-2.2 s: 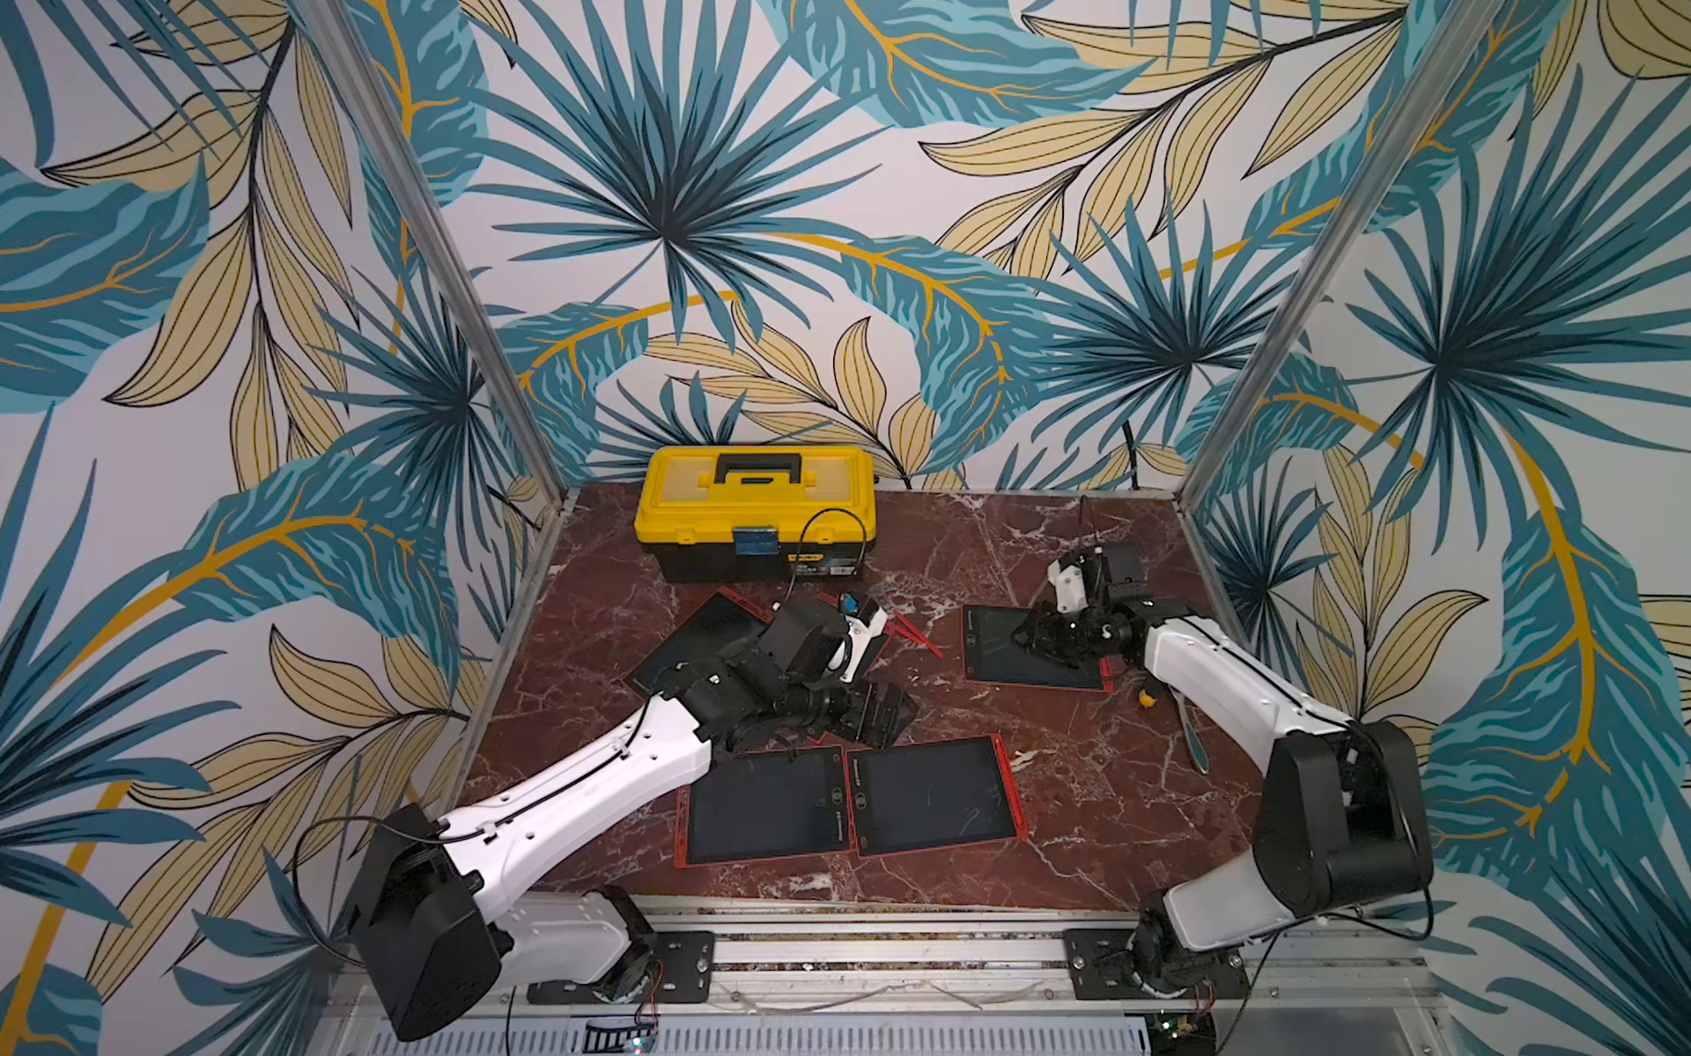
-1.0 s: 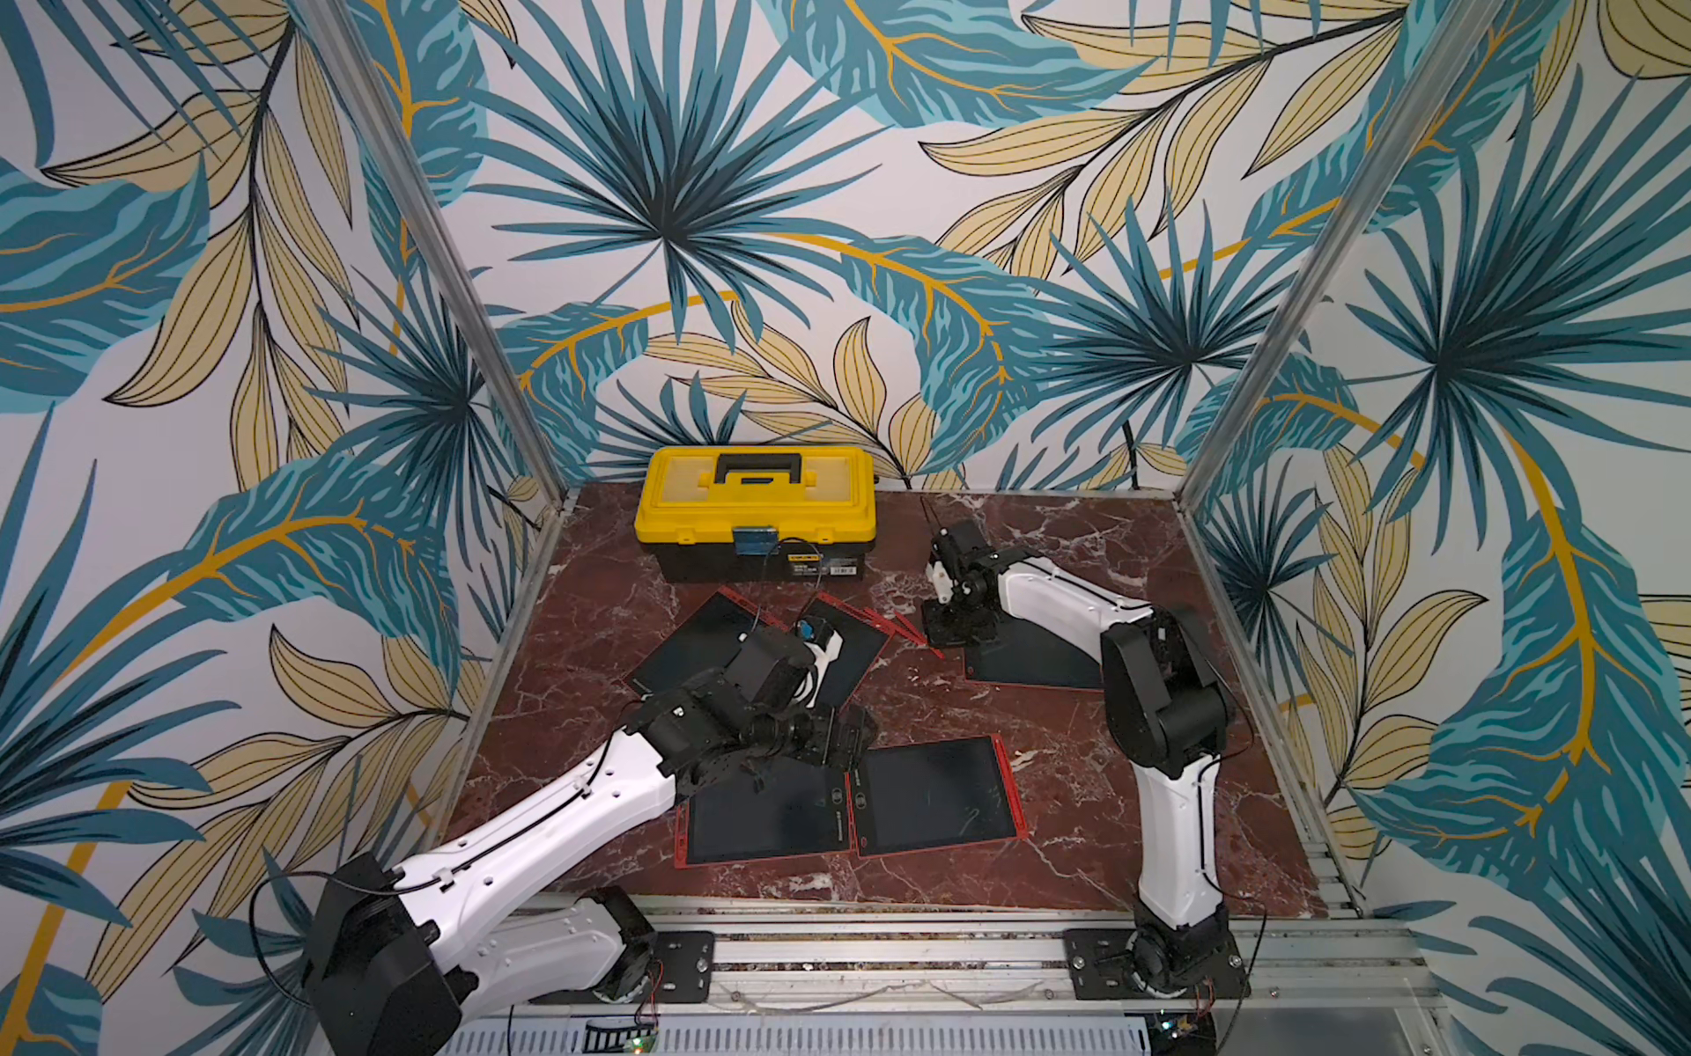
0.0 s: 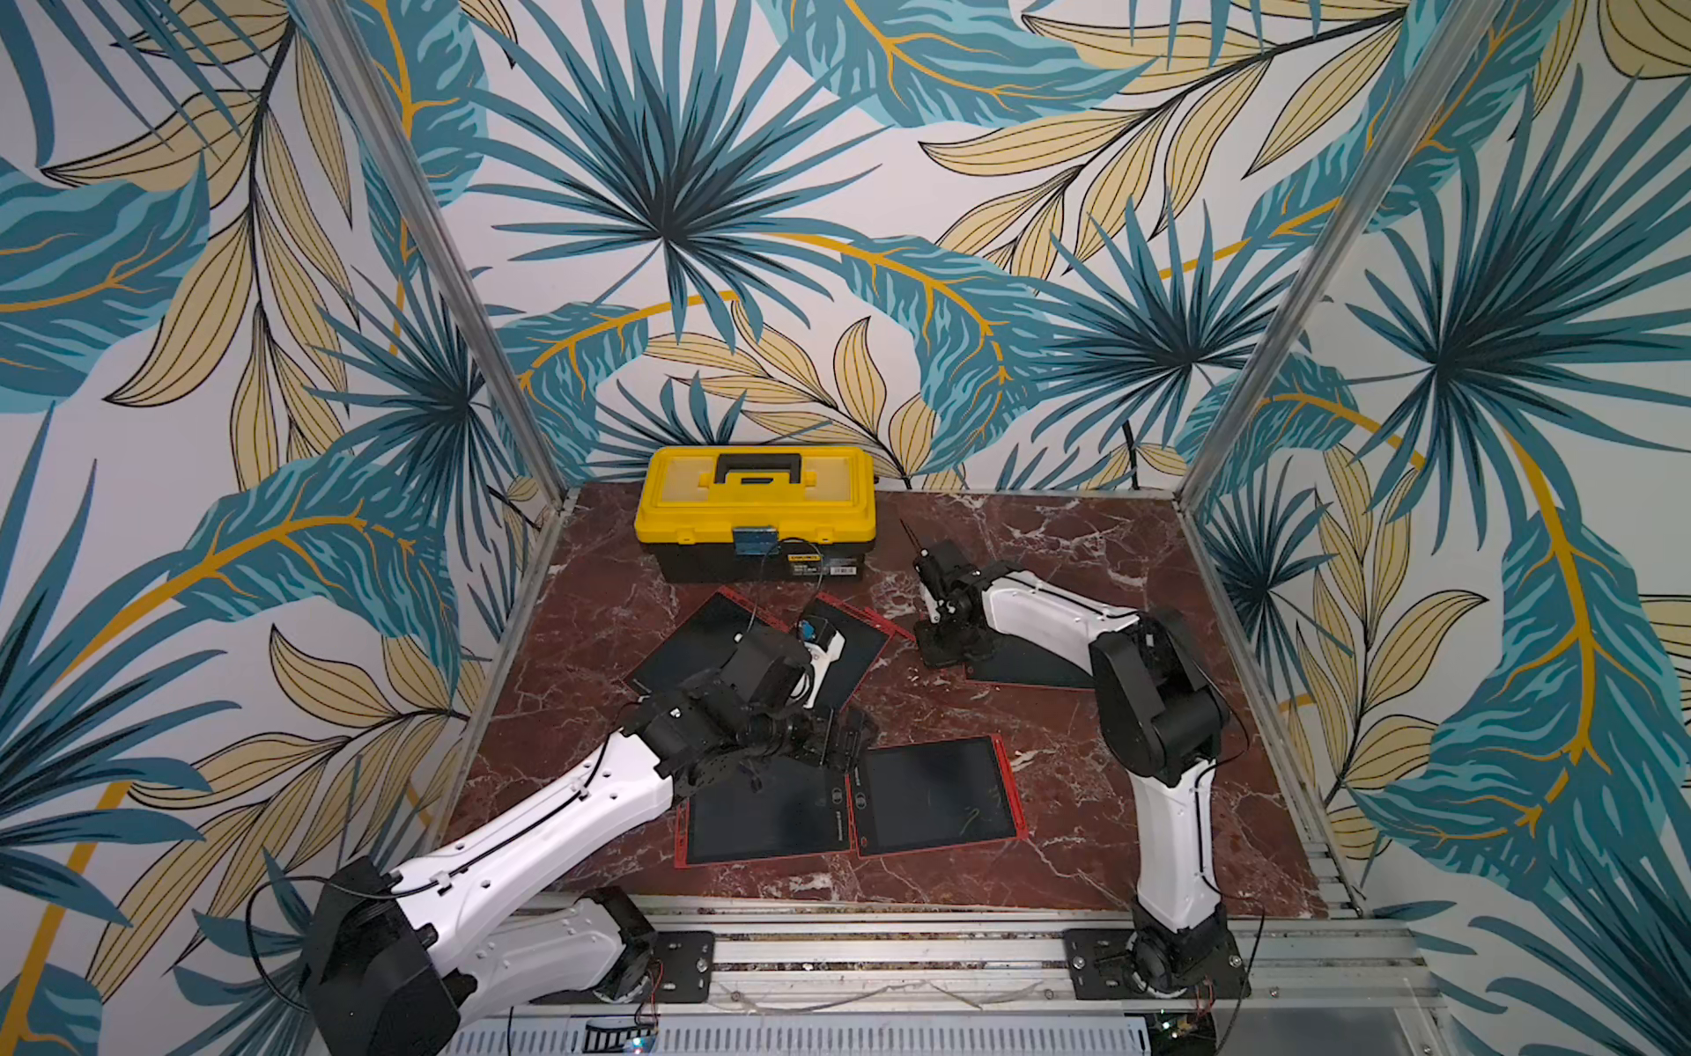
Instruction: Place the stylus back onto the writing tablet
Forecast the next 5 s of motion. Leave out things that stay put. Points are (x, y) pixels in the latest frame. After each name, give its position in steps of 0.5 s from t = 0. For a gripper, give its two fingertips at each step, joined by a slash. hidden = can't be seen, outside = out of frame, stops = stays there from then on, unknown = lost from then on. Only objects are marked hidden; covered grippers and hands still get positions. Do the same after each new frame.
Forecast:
red stylus: (919, 644) (925, 684) (917, 689) stops
left gripper: (856, 768)/(877, 729) (853, 766)/(877, 726) (856, 768)/(877, 729) (866, 766)/(887, 729) (897, 739)/(910, 706) (920, 723)/(931, 698) (922, 716)/(935, 697) (914, 706)/(930, 696) stops
right gripper: (917, 649)/(925, 663) (922, 700)/(930, 713) (912, 700)/(919, 715) (924, 705)/(934, 728) (947, 701)/(960, 733) (980, 698)/(992, 737) (992, 702)/(1004, 742) (990, 706)/(1004, 748) stops

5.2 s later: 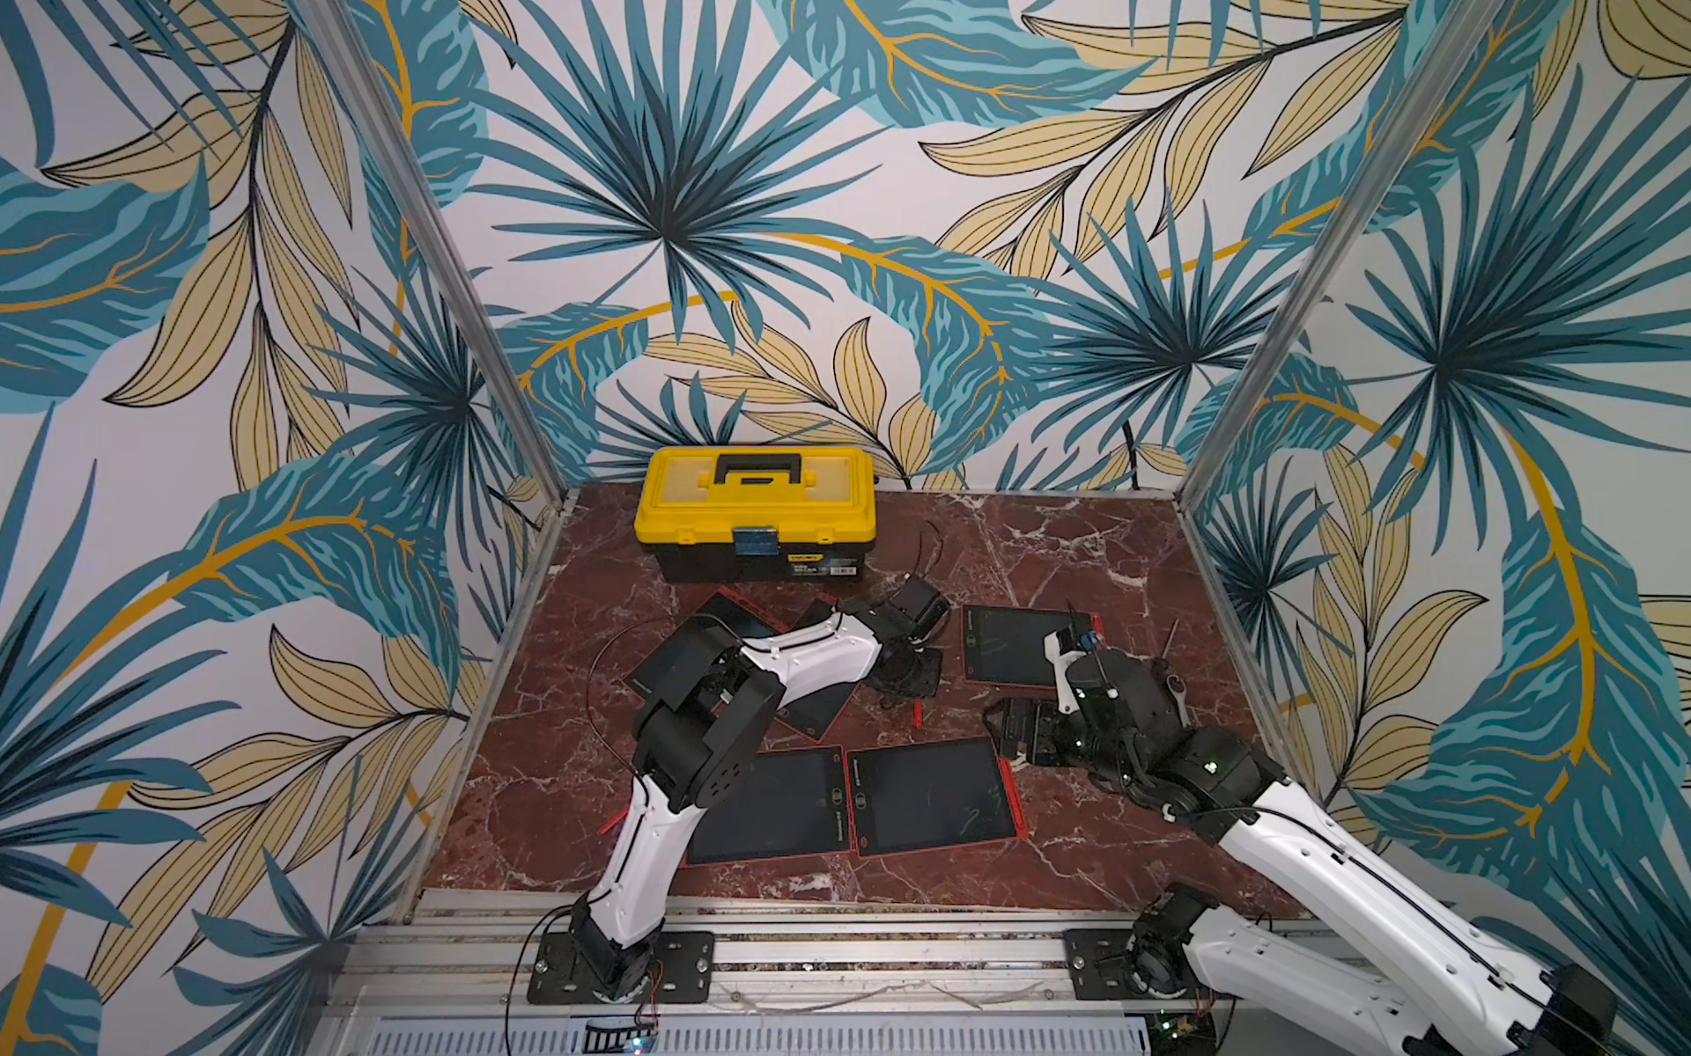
red stylus: (917, 697) (912, 699) (899, 703) (890, 705) stops
left gripper: (914, 697)/(935, 689) (909, 699)/(931, 694) (898, 701)/(923, 702) (892, 700)/(918, 702) (887, 700)/(914, 699) stops

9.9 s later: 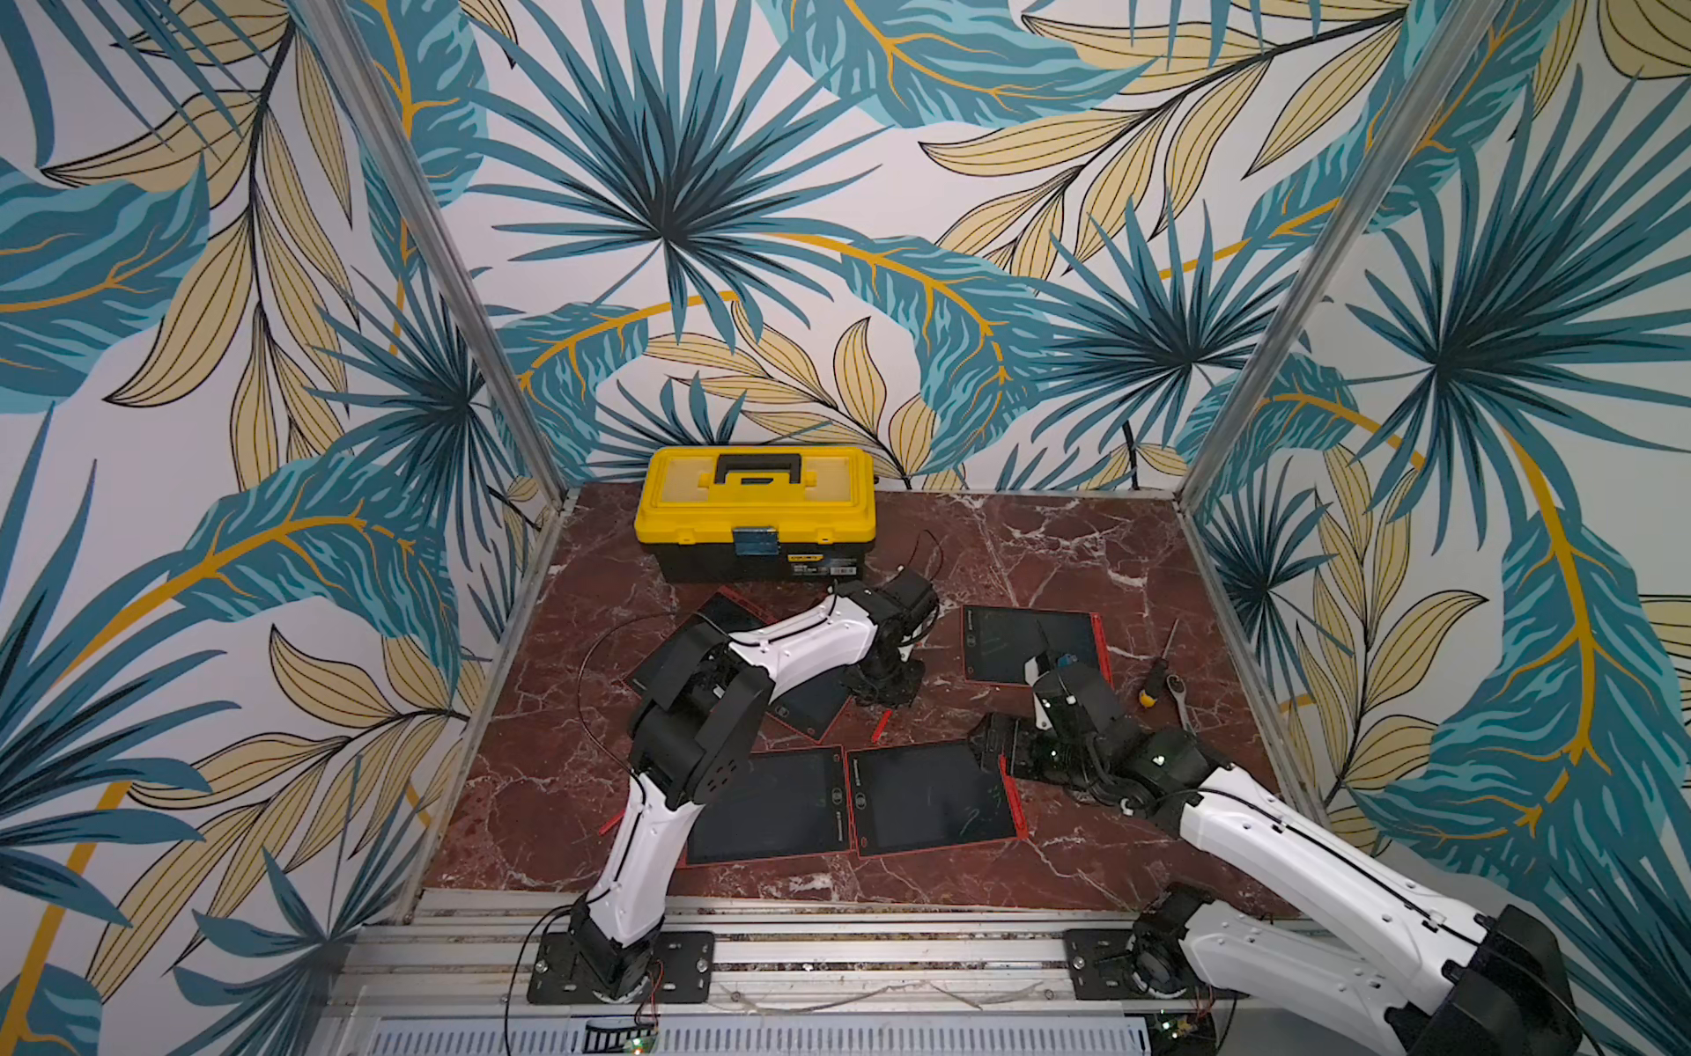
right gripper: (964, 731)/(983, 766) (964, 731)/(982, 766) (963, 731)/(979, 765) (958, 728)/(974, 759) (952, 722)/(968, 754) (947, 717)/(962, 747) (940, 709)/(954, 738) (930, 697)/(946, 723) (914, 692)/(930, 715) (904, 689)/(917, 710) (900, 690)/(910, 708)

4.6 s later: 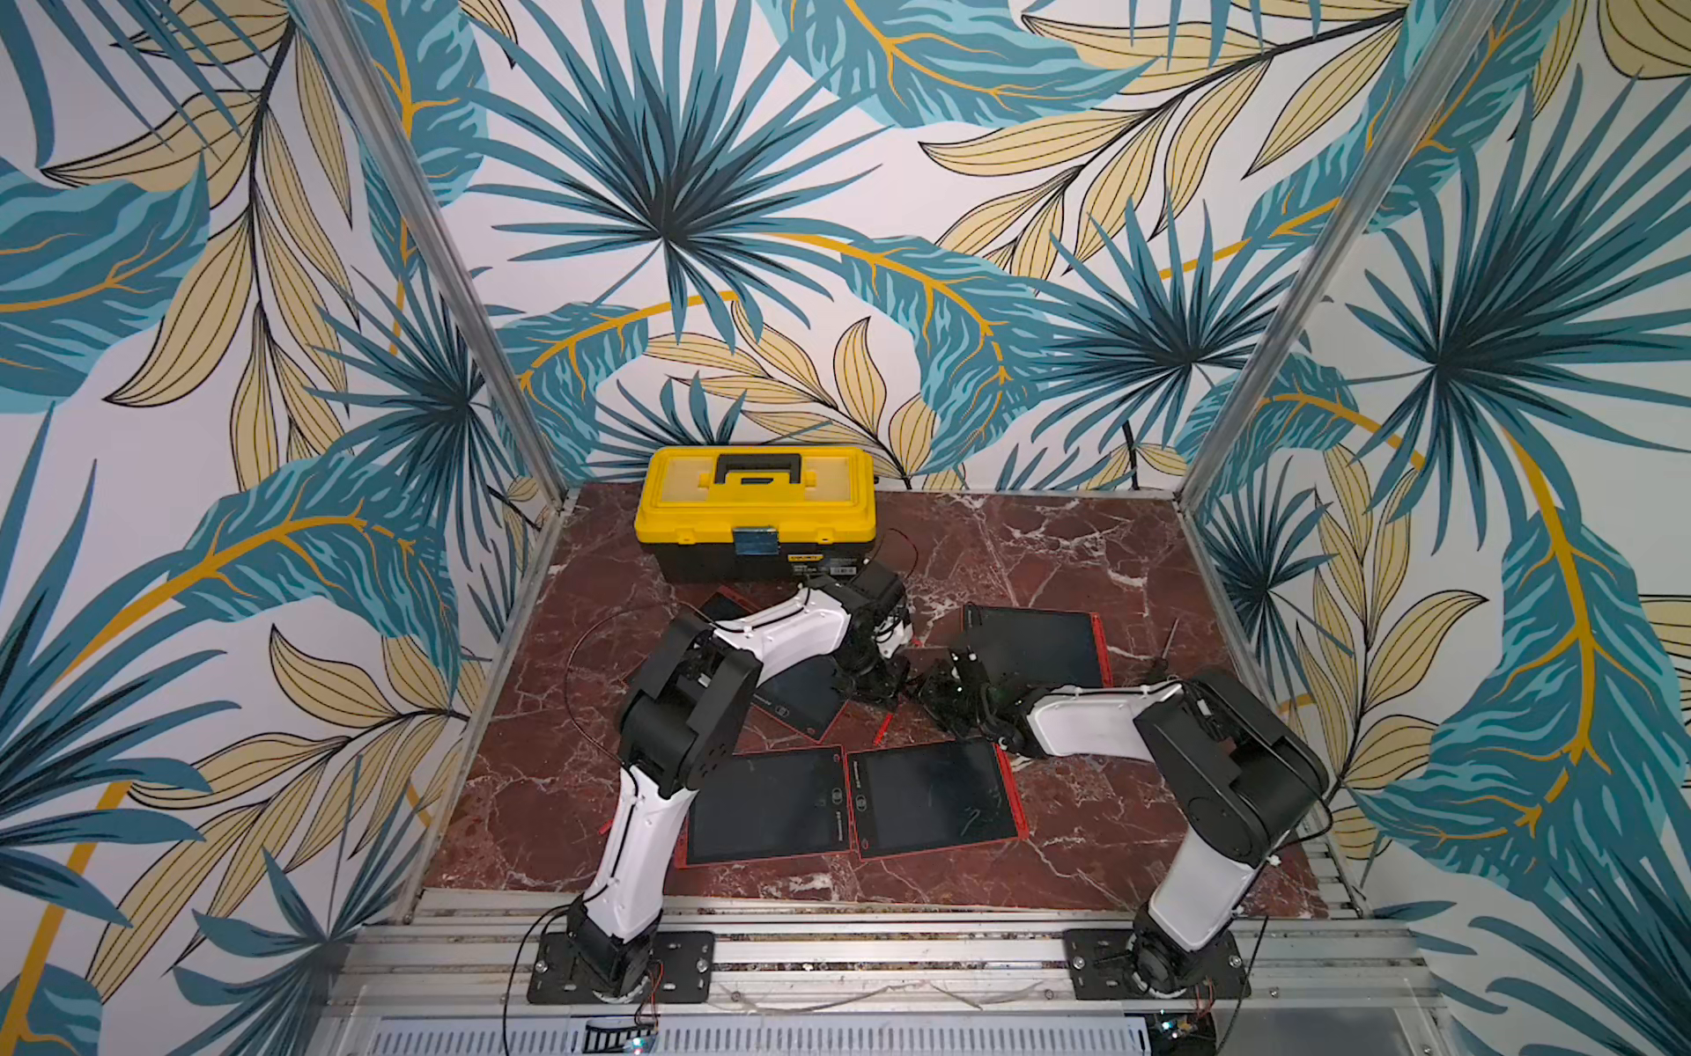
red stylus: (890, 718) (892, 715) (895, 713) (910, 711) (935, 717) (970, 718) (987, 703) (969, 686) (947, 662) (937, 644) (935, 650)
left gripper: (869, 702)/(896, 708) (869, 701)/(896, 706) (870, 698)/(896, 703) (873, 689)/(897, 688) (872, 684)/(893, 675) (879, 682)/(896, 667) (894, 676)/(910, 656) (911, 675)/(922, 649) (931, 675)/(936, 648) (943, 669)/(943, 651) (942, 662)/(942, 652)
right gripper: (901, 689)/(914, 710) (900, 690)/(910, 707) (900, 691)/(908, 704) (912, 688)/(918, 700) (935, 692)/(941, 701) (968, 688)/(974, 696) (984, 666)/(988, 675) (966, 645)/(969, 656) (945, 622)/(947, 631) (933, 606)/(935, 615) (926, 609)/(930, 625)

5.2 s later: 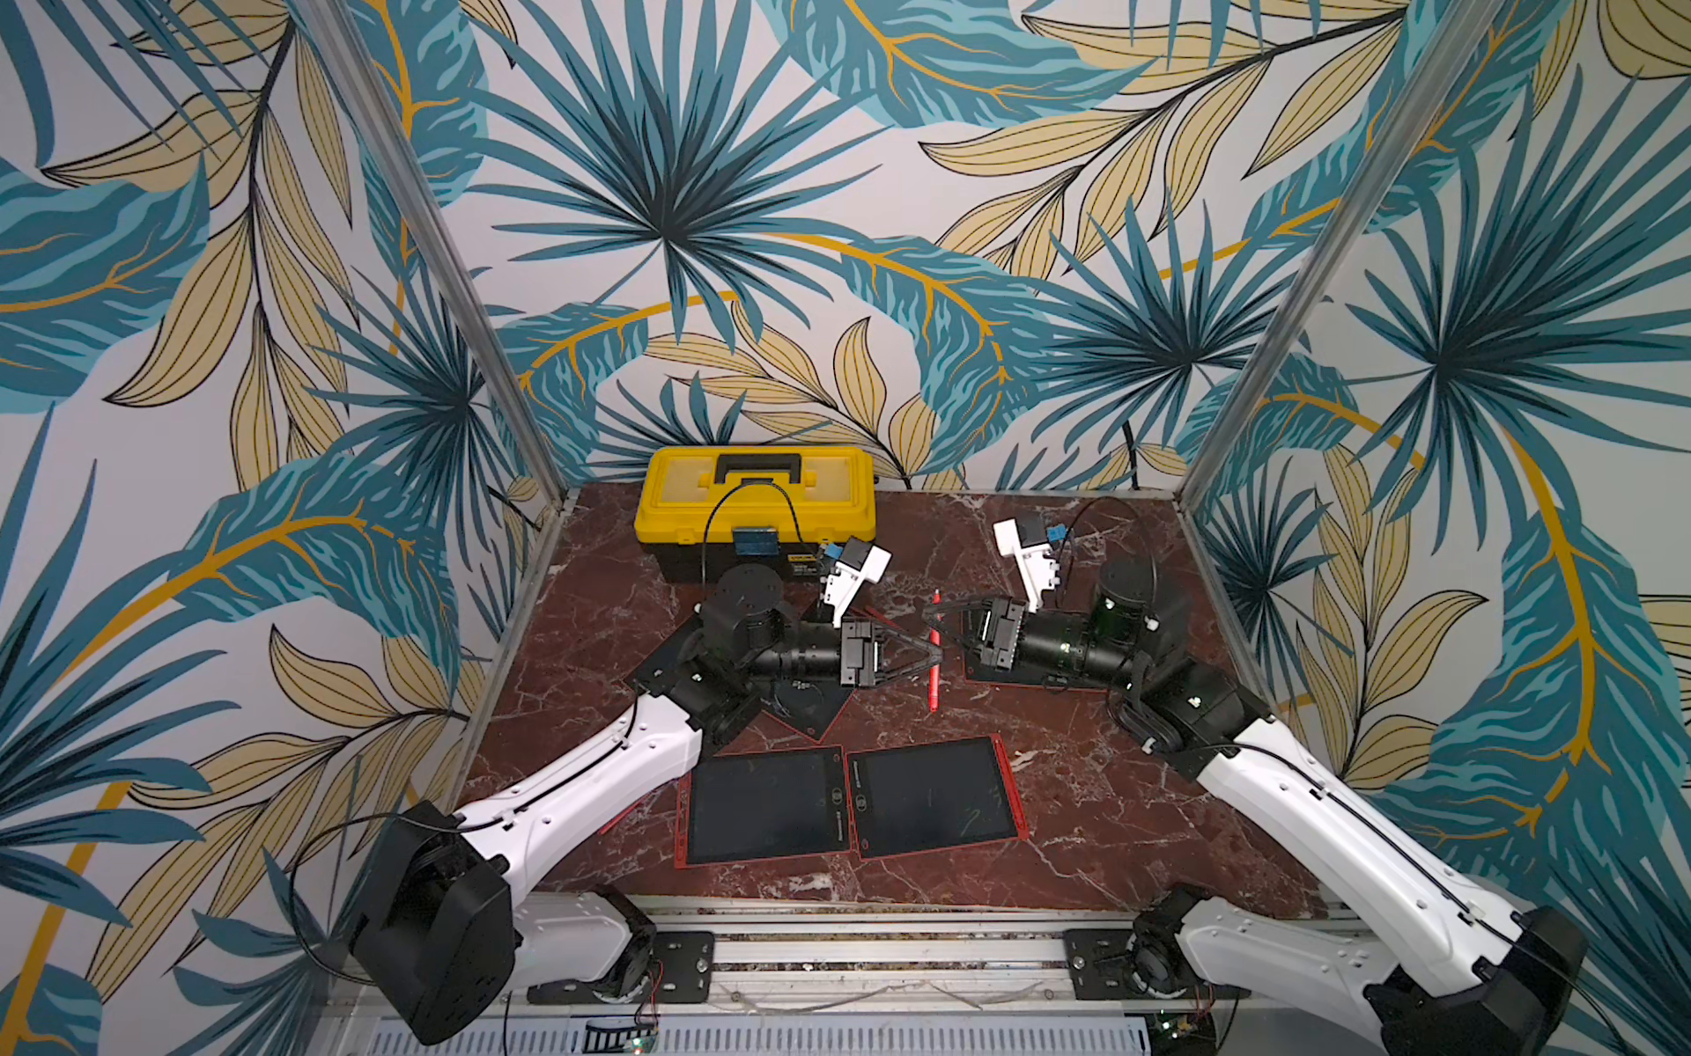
red stylus: (935, 652) (933, 654) (917, 639) (845, 676) (735, 760) (701, 795) (689, 803) (687, 805) (716, 808) (774, 795) (779, 797)
red-edged black writing tablet: (764, 805) (764, 805) (764, 805) (764, 805) (764, 805) (764, 805) (764, 805) (764, 805) (787, 797) (848, 781) (853, 781)
red-edged black writing tablet: (935, 795) (935, 795) (935, 795) (935, 795) (935, 795) (935, 795) (935, 795) (935, 795) (959, 789) (1020, 779) (1022, 779)
left gripper: (941, 660)/(941, 652) (939, 660)/(939, 652) (922, 644)/(922, 636) (848, 681)/(848, 673) (729, 768)/(740, 763) (695, 799)/(706, 795) (684, 806)/(695, 803) (682, 808)/(695, 805) (711, 810)/(724, 805) (764, 797)/(777, 792) (761, 795)/(779, 788)
right gripper: (922, 610)/(927, 631) (918, 612)/(926, 635) (917, 615)/(925, 639) (943, 663)/(946, 684) (922, 702)/(933, 723) (913, 710)/(923, 730) (905, 716)/(917, 734) (904, 723)/(917, 742) (912, 729)/(925, 747) stops

